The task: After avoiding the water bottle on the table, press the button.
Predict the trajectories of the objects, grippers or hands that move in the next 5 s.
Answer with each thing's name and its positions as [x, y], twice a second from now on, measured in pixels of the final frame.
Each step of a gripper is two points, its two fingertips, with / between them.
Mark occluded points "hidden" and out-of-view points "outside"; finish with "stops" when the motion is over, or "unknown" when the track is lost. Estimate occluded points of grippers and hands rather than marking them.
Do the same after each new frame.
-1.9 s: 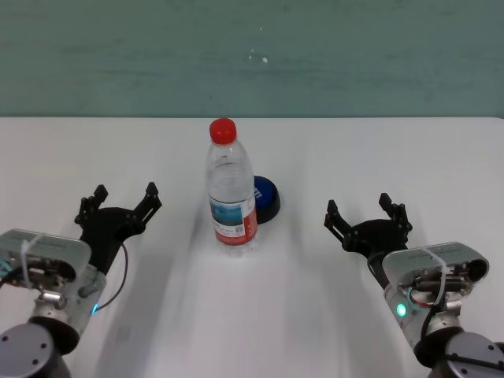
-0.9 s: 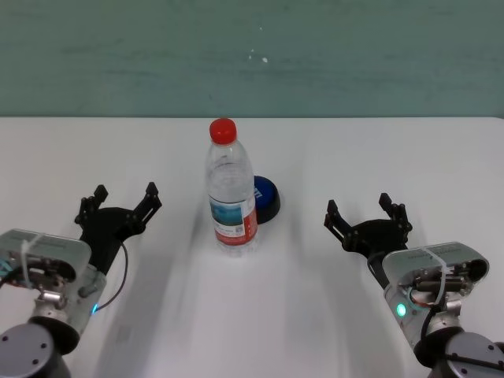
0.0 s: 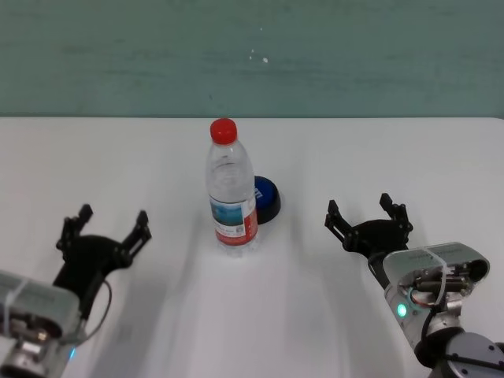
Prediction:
robot's left gripper: [76, 201]/[131, 215] [87, 228]/[141, 250] [103, 242]/[154, 269] [106, 250]/[156, 281] [102, 254]/[153, 287] [106, 248]/[156, 279] [121, 226]/[169, 255] [137, 204]/[183, 232] [153, 198]/[198, 226] [158, 199]/[203, 227] [149, 207]/[194, 236]

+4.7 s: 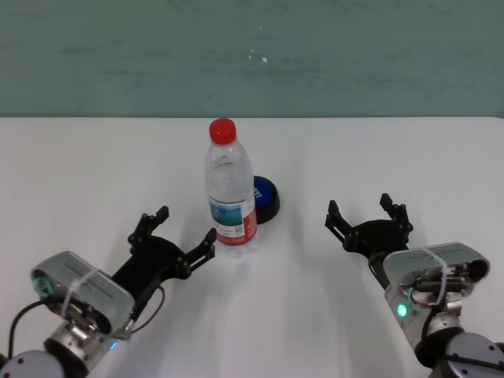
robot's left gripper: [158, 201]/[202, 229] [141, 209]/[187, 239] [108, 207]/[156, 237] [85, 197]/[133, 225] [83, 178]/[129, 204] [106, 161]/[150, 187] [127, 154]/[169, 180] [143, 147]/[184, 173] [152, 142]/[192, 168] [159, 139]/[198, 165] [157, 137]/[197, 163]

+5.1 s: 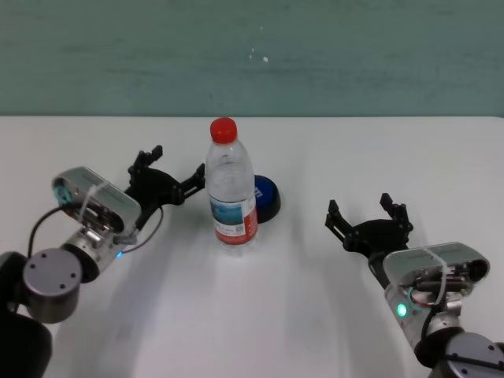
robot's left gripper: [156, 137]/[196, 163] [152, 139]/[193, 164] [140, 143]/[182, 170] [116, 153]/[162, 179] [116, 177]/[165, 202] [140, 207]/[188, 233] [137, 217]/[186, 242] [122, 210]/[172, 231] stops

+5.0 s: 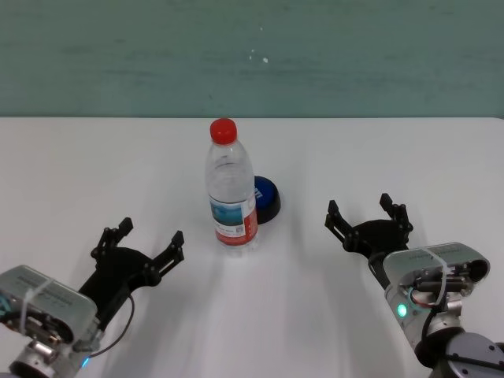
robot's right gripper: [332, 195]/[382, 189] [329, 198]/[379, 190] [324, 210]/[371, 196] [330, 212]/[375, 195] [343, 214]/[388, 196] [342, 225]/[385, 207] [337, 226]/[380, 207] [334, 225]/[377, 205] [335, 216]/[378, 195] [339, 199]/[381, 176] [337, 185]/[377, 160]

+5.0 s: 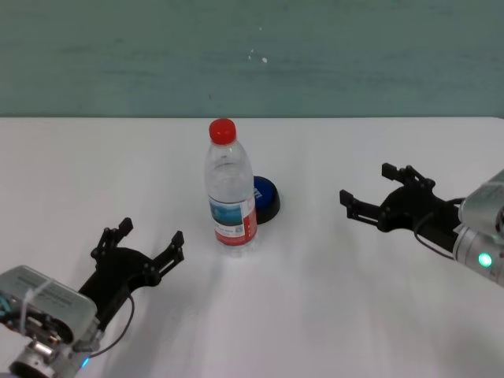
robot's right gripper: [337, 185]/[377, 160] [330, 169]/[370, 145] [325, 158]/[364, 136] [317, 152]/[354, 132] [301, 153]/[336, 133] [290, 156]/[325, 137] [284, 159]/[318, 140] [273, 164]/[306, 144] [267, 168]/[299, 148] [262, 171]/[293, 151] [256, 172]/[287, 151]

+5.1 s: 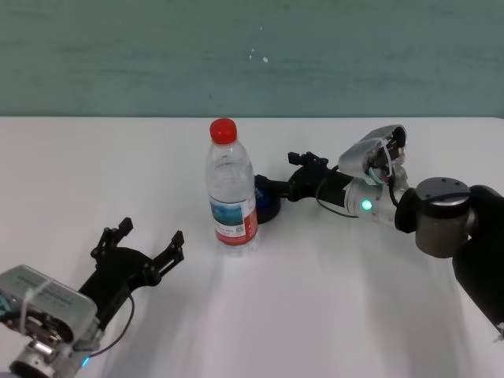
robot's right gripper: [255, 172]/[286, 151] [254, 172]/[285, 152] [255, 177]/[285, 157] [255, 184]/[285, 164] [256, 179]/[286, 158] [257, 164]/[289, 141] [258, 159]/[290, 136] [264, 157]/[297, 134] [271, 157]/[306, 133] [284, 160]/[322, 135] [307, 165]/[348, 140]

